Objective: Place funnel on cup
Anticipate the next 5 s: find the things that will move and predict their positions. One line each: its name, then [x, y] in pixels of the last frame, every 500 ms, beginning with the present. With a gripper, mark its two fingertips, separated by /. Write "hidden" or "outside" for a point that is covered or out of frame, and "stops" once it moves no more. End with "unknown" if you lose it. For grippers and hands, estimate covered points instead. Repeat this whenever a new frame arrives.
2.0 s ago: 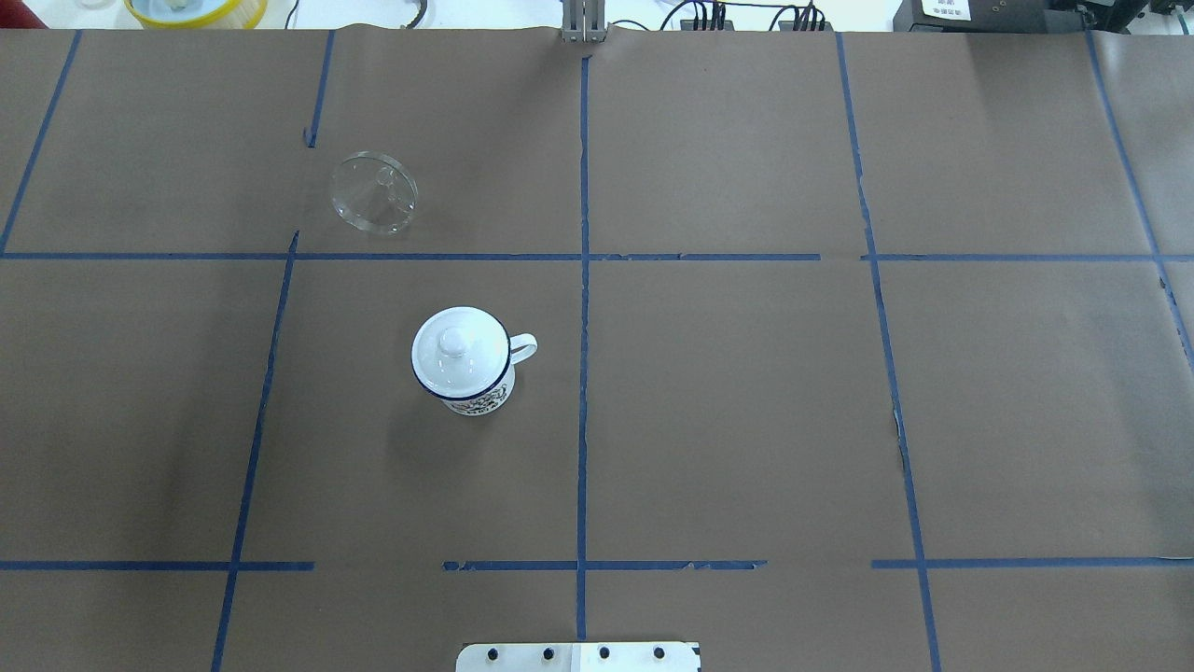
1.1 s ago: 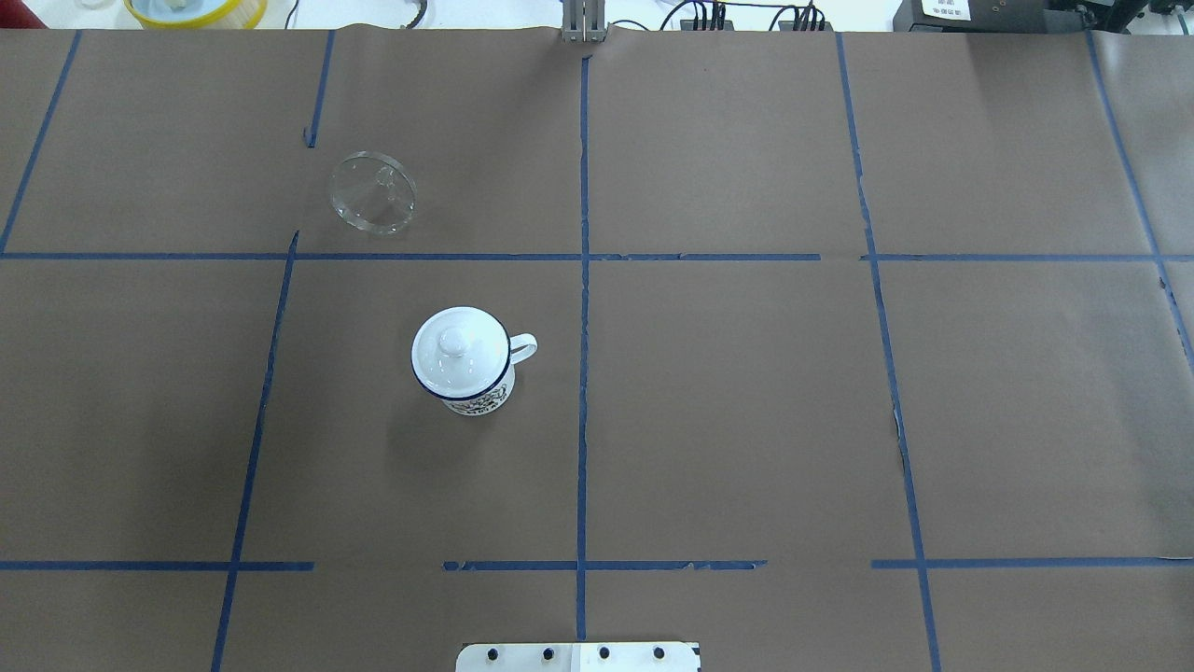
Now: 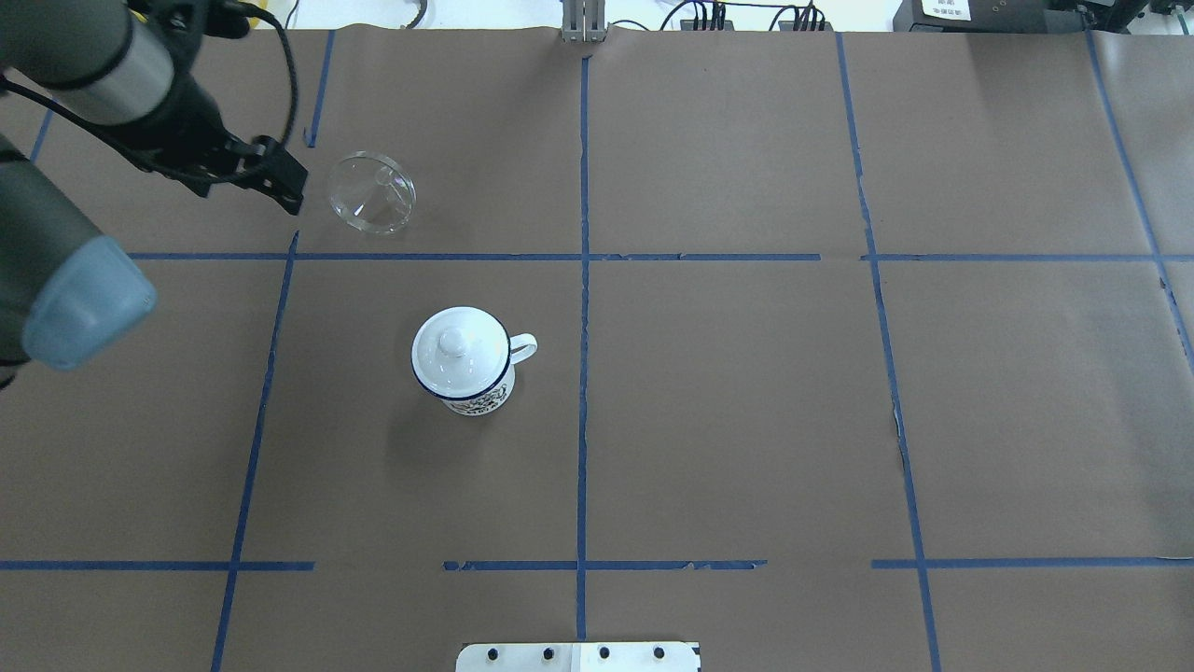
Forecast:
white cup lid with knob: [459, 351] [459, 351] [459, 351] [459, 351] [459, 351] [459, 351] [451, 343] [425, 320] [367, 304] [313, 323] [315, 338]
robot's left gripper: [207, 188]/[290, 205] [330, 276]/[410, 287] [385, 306]/[464, 314] [408, 322]/[475, 328] [426, 329]/[476, 334] [433, 336]/[477, 341] [443, 337]/[472, 340] [426, 326]/[457, 329] [335, 283]/[366, 288] [292, 308]/[320, 313] [294, 322]/[320, 327]

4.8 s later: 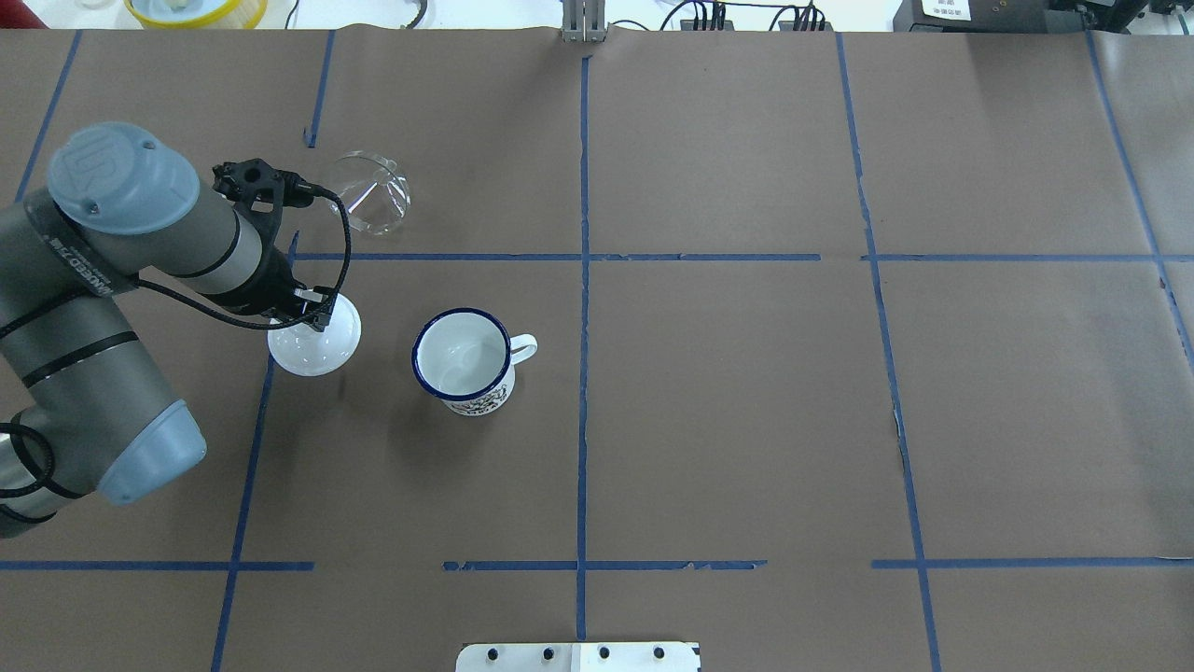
clear glass funnel: [369, 192] [369, 192] [369, 192] [369, 192] [369, 192] [369, 192] [369, 192] [361, 188] [318, 169] [275, 149] [314, 244]
robot's left gripper: [295, 319]/[322, 324] [283, 321]/[330, 329] [273, 271]/[345, 278] [295, 214]/[361, 191] [334, 173]/[382, 128] [351, 170]/[394, 123] [362, 180]/[402, 138] [382, 168]/[397, 151] [376, 114]/[380, 110] [312, 110]/[317, 106] [348, 208]/[355, 204]

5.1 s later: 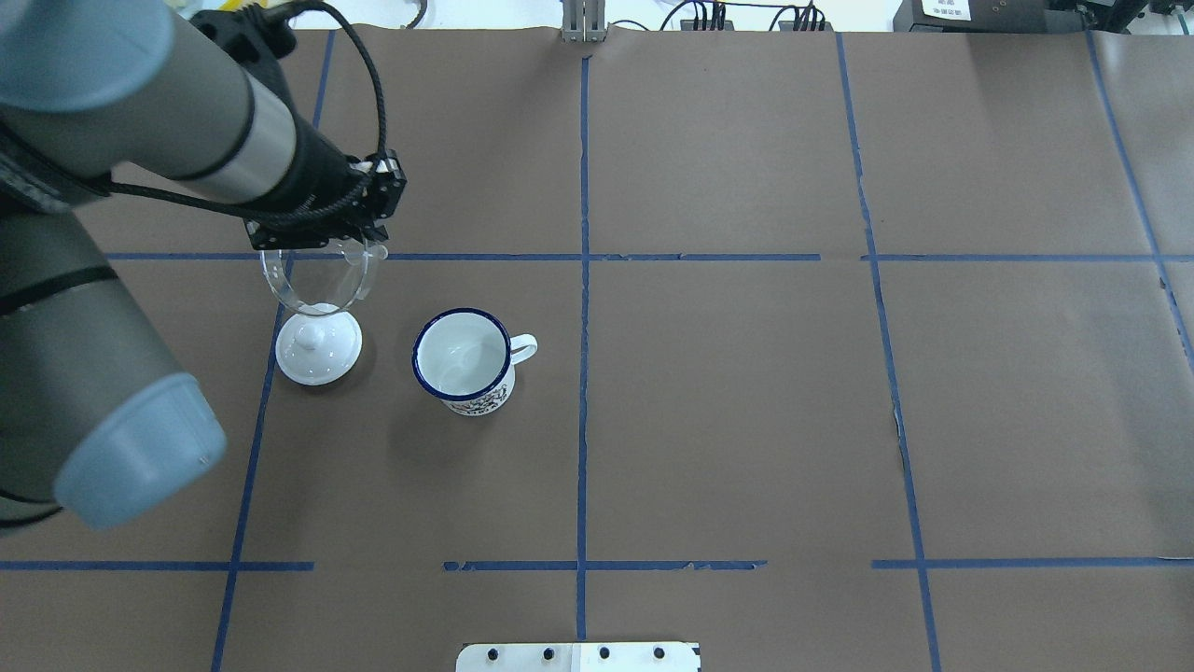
clear glass funnel: [323, 265] [421, 343] [453, 349] stops
robot's left gripper: [376, 238]/[383, 235] [472, 330]/[479, 329] [482, 338]/[489, 337] [461, 345]/[517, 338] [447, 341]/[531, 330] [405, 265]/[492, 257] [207, 154]/[292, 165] outside/[30, 166] outside outside outside

